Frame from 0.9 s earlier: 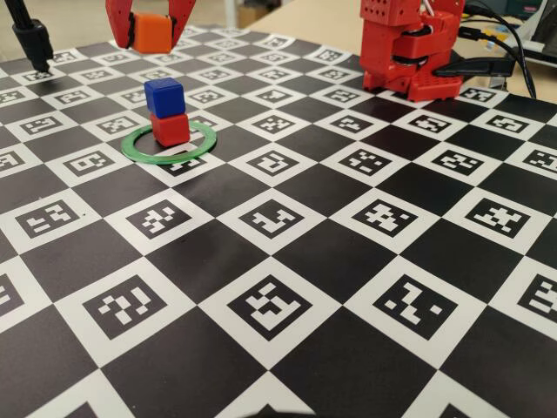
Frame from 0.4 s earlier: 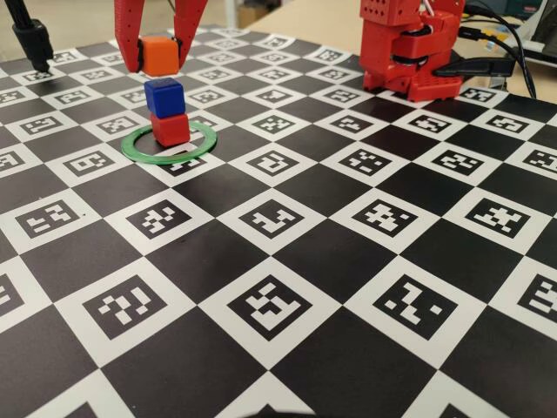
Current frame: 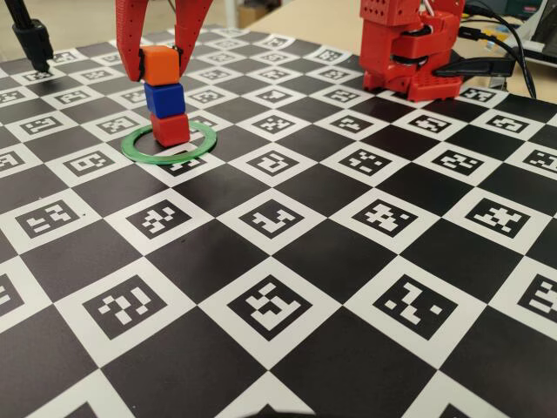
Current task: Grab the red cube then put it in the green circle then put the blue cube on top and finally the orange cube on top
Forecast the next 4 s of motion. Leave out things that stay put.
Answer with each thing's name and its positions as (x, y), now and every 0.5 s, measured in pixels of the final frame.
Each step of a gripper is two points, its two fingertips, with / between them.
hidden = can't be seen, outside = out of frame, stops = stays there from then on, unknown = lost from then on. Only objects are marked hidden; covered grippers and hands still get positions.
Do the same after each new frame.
red robot gripper: (138, 80)/(180, 76) (138, 81)/(180, 77) (100, 77)/(183, 79) (94, 52)/(196, 63) (158, 46)/(226, 53) (223, 40)/(256, 43) (287, 34)/(286, 33) (327, 100)/(323, 100) (340, 112)/(334, 112)

